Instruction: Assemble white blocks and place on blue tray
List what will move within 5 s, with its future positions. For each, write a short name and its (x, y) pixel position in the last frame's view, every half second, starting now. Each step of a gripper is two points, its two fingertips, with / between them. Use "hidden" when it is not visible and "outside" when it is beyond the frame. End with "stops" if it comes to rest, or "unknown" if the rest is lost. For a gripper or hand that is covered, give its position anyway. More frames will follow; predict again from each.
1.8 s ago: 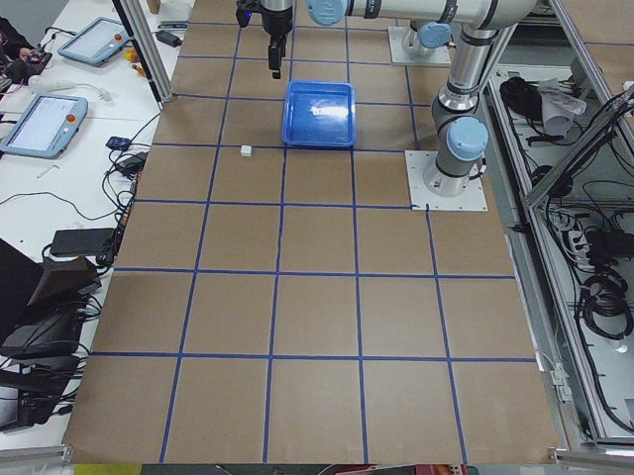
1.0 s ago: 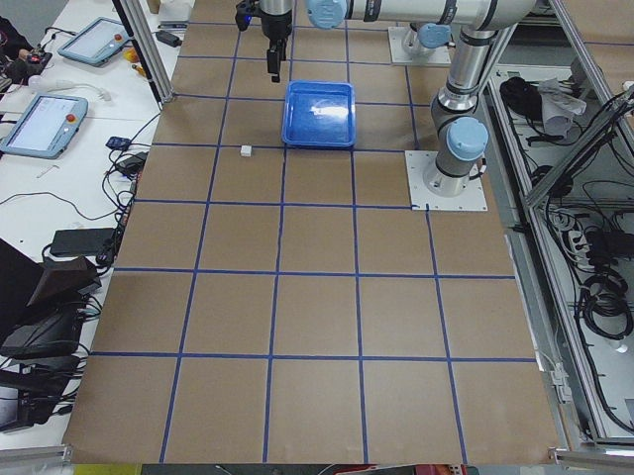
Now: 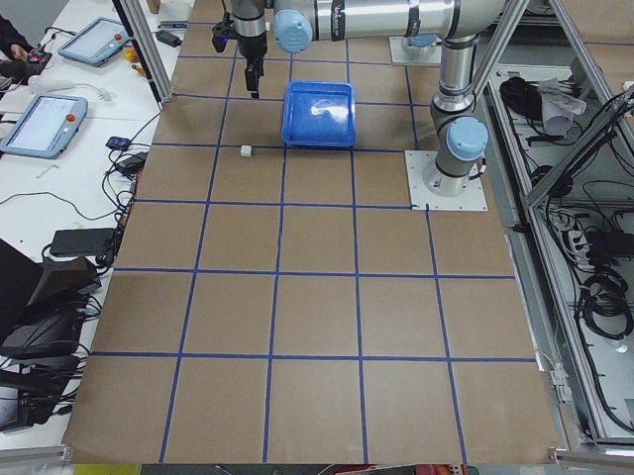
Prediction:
small white block: (246, 150) (246, 150) (246, 150) (246, 150) (246, 150) (245, 150) (245, 150) (259, 139) (278, 123) (298, 107) (308, 105)
robot's left gripper: (257, 99)/(261, 79) (237, 129)/(242, 109) (243, 150)/(248, 131) (246, 160)/(251, 142) (248, 162)/(251, 145) (246, 160)/(249, 148) (246, 159)/(248, 150) (243, 146)/(244, 138) (264, 113)/(265, 106) (298, 110)/(298, 104) (313, 115)/(313, 109)
robot's right gripper: outside outside outside outside (279, 2)/outside (276, 7)/(258, 5) (276, 13)/(257, 11) (276, 16)/(258, 16) (276, 21)/(258, 22) stops

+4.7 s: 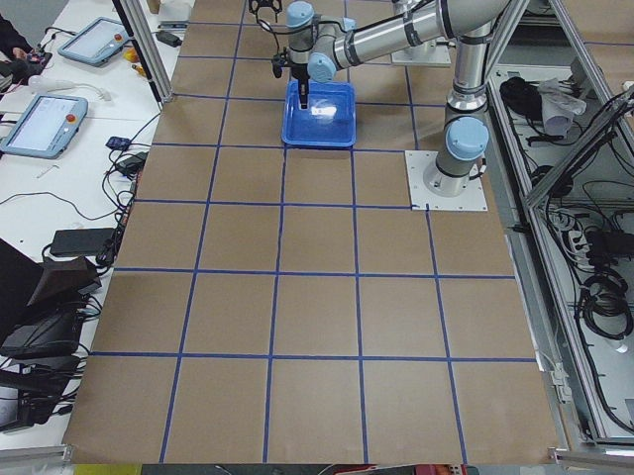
small white block: (304, 102) (310, 106) (317, 110) (323, 114) (322, 115) (320, 116) (319, 117) (321, 117) (323, 117) stops
small white block: (266, 26) (266, 26) (267, 26) (268, 27) (269, 27) (270, 27) (270, 28) (282, 44) (294, 61) hidden hidden
robot's left gripper: (304, 110)/(304, 104) (316, 118)/(316, 112) (320, 121)/(319, 115) (322, 120)/(322, 114) (325, 121)/(325, 114) (325, 123)/(324, 109) (318, 123)/(316, 106) (314, 124)/(311, 103) (323, 126)/(320, 112) (326, 124)/(326, 124) (328, 125)/(328, 125)
robot's right gripper: (276, 23)/(259, 24) (276, 25)/(260, 26) (274, 27)/(264, 27) (273, 27)/(265, 27) (272, 19)/(264, 20) (269, 21)/(261, 21) (275, 28)/(267, 28) (285, 44)/(276, 44) (298, 64)/(289, 62) (312, 78)/(303, 77) (316, 89)/(308, 89)

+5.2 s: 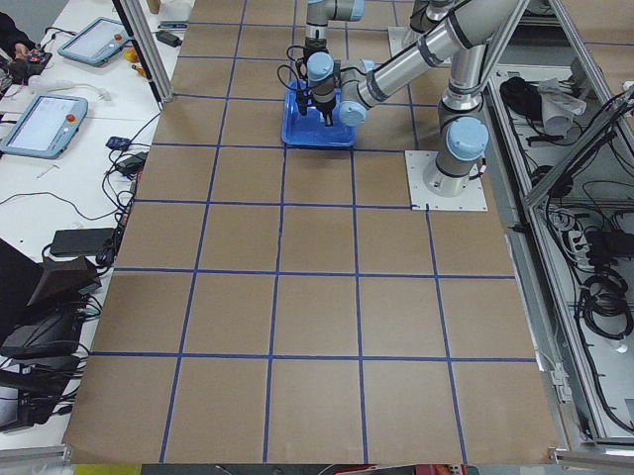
robot's right gripper: (316, 92)/(307, 92) (318, 100)/(309, 100) (321, 102)/(312, 102) (323, 105)/(314, 104) (325, 108)/(316, 108) (326, 109)/(318, 109) (328, 110)/(319, 110) (329, 111)/(319, 110) (333, 106)/(311, 105) (322, 95)/(300, 91) (301, 73)/(282, 64)

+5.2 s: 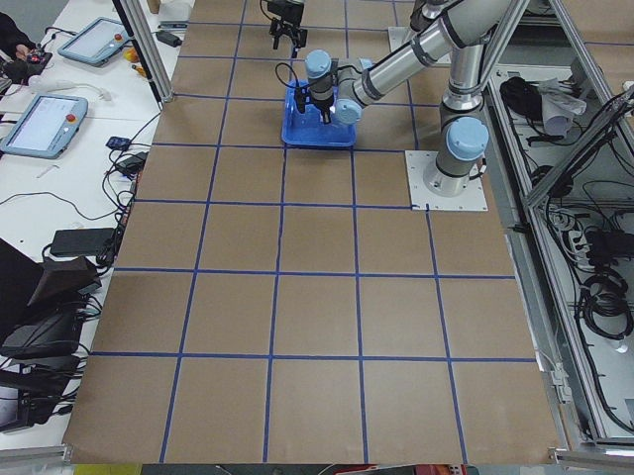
robot's left gripper: (327, 122)/(327, 122) (326, 121)/(326, 121) (326, 121)/(326, 121) (325, 121)/(325, 121) (325, 121)/(324, 121) (324, 121)/(324, 120) (312, 114)/(312, 114) (302, 105)/(302, 105) (296, 97)/(296, 97) (296, 88)/(296, 85) (294, 87)/(294, 71)
robot's right gripper: (293, 60)/(276, 52) (282, 18)/(271, 12) (289, 3)/outside outside outside outside stops

